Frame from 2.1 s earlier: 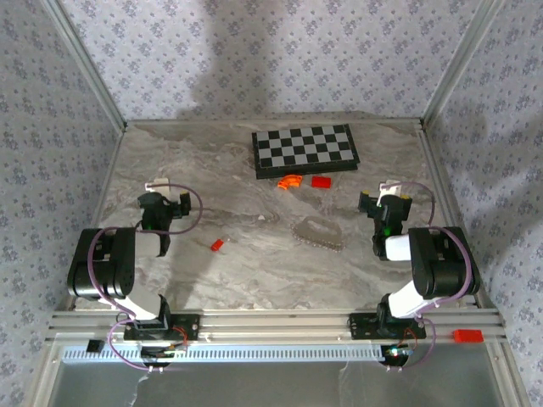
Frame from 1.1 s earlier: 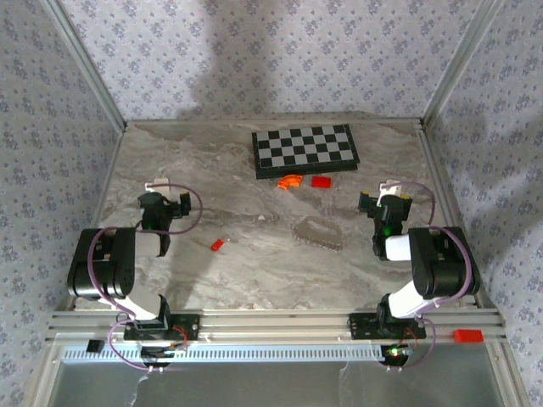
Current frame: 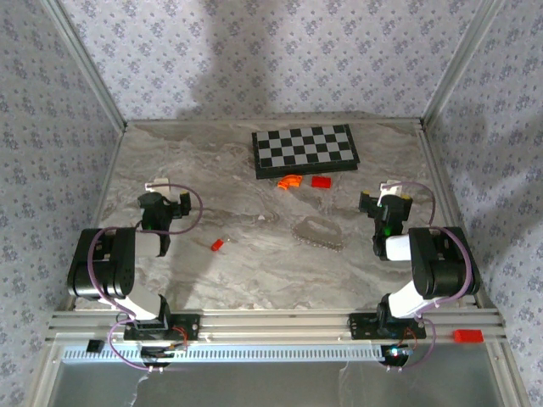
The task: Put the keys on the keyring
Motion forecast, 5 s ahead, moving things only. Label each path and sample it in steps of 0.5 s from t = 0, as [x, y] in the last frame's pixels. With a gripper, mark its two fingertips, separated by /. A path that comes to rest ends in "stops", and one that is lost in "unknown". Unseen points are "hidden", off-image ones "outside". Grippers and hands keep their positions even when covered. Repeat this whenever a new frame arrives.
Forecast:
robot's left gripper: [152, 196]/[181, 193] [152, 196]/[181, 193] [152, 196]/[181, 193] [149, 192]/[178, 188] [165, 190]/[194, 186] [208, 206]/[230, 207] [214, 208]/[235, 210] [214, 207]/[235, 209] [211, 204]/[232, 208] stops
robot's right gripper: [370, 193]/[400, 197] [370, 193]/[400, 197] [370, 193]/[400, 197] [367, 184]/[398, 188] [346, 172]/[377, 175] [293, 218]/[314, 210] [280, 226]/[299, 216] [278, 230]/[294, 221] [278, 232]/[295, 223] [278, 234]/[295, 225] [280, 242]/[295, 233]

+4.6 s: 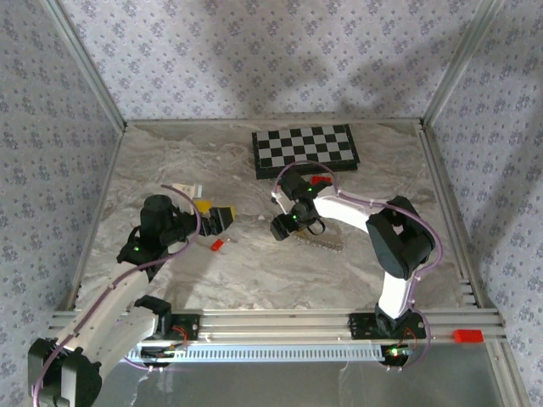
robot's right gripper: [278, 235]/[295, 226] [281, 243]/[296, 234] [282, 235]/[299, 226] [284, 228]/[301, 221] [283, 233]/[299, 225] [283, 235]/[297, 229] [290, 239]/[302, 233] [289, 234]/[299, 227] [293, 238]/[301, 231] [296, 240]/[303, 232] [297, 239]/[303, 233]

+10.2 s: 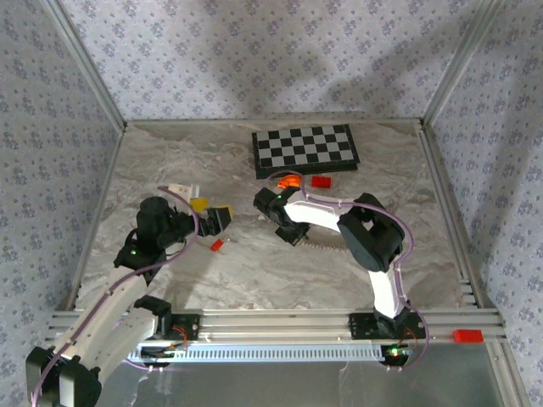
metal keyring plate with rings: [327, 235] [319, 233] [299, 233] [280, 240] [268, 250] [263, 257] [269, 257] [271, 256] [277, 257] [275, 258] [272, 258]
robot's left gripper: [207, 201]/[230, 207] [213, 203]/[234, 211] [245, 215]/[256, 232] [255, 227]/[260, 246] [254, 230]/[257, 245] [261, 237]/[262, 247] [263, 236]/[264, 243] [266, 239]/[266, 242] [267, 241]/[267, 241] [265, 243]/[265, 243] [263, 244]/[263, 244]
robot's right gripper: [301, 234]/[302, 232] [296, 224]/[296, 224] [283, 223]/[283, 223] [270, 223]/[270, 222] [270, 235]/[270, 235] [268, 239]/[268, 239] [268, 242]/[268, 241] [269, 242]/[269, 242] [269, 242]/[269, 241] [269, 244]/[268, 234] [270, 249]/[271, 240]

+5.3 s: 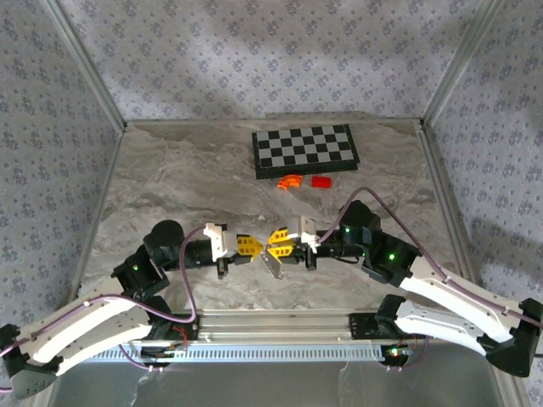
metal keyring plate with rings: [271, 259] [260, 260] [257, 259] [260, 259] [265, 263] [263, 262] [261, 261] [256, 256] [256, 256] [251, 260] [252, 261]
robot's left gripper: [262, 246]/[262, 246] [261, 246]/[261, 246] [254, 237]/[256, 250] [253, 238]/[254, 251] [257, 242]/[258, 248] [258, 245]/[258, 245] [256, 244]/[256, 244] [250, 242]/[250, 242] stops
robot's right gripper: [269, 250]/[269, 243] [267, 248]/[267, 247] [264, 247]/[264, 247] [261, 248]/[261, 247] [260, 249]/[260, 249] [259, 248]/[259, 248] [259, 247]/[259, 247] [258, 256]/[258, 235] [257, 249]/[257, 234] [255, 249]/[255, 239] [252, 246]/[252, 246]

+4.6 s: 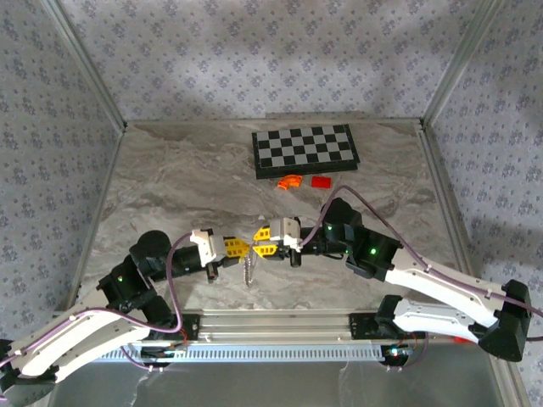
metal keyring plate with rings: [249, 261] [253, 261] [254, 257] [250, 264] [250, 264] [246, 257] [240, 253] [235, 249] [231, 252] [229, 256] [230, 251]
robot's left gripper: [250, 246]/[250, 246] [250, 246]/[250, 246] [247, 244]/[248, 249] [247, 244]/[248, 248] [249, 247]/[249, 247] [245, 242]/[245, 242] [232, 236]/[232, 236] [226, 237]/[226, 237] [224, 238]/[224, 238] [221, 238]/[221, 238] [218, 237]/[218, 237]
robot's right gripper: [254, 248]/[254, 240] [252, 246]/[252, 245] [253, 248]/[253, 247] [251, 249]/[251, 249] [250, 249]/[250, 248] [258, 252]/[259, 224] [248, 213]/[261, 189] [237, 222]/[250, 207] [223, 232]/[233, 222] [218, 242]/[226, 234] [217, 243]/[224, 237]

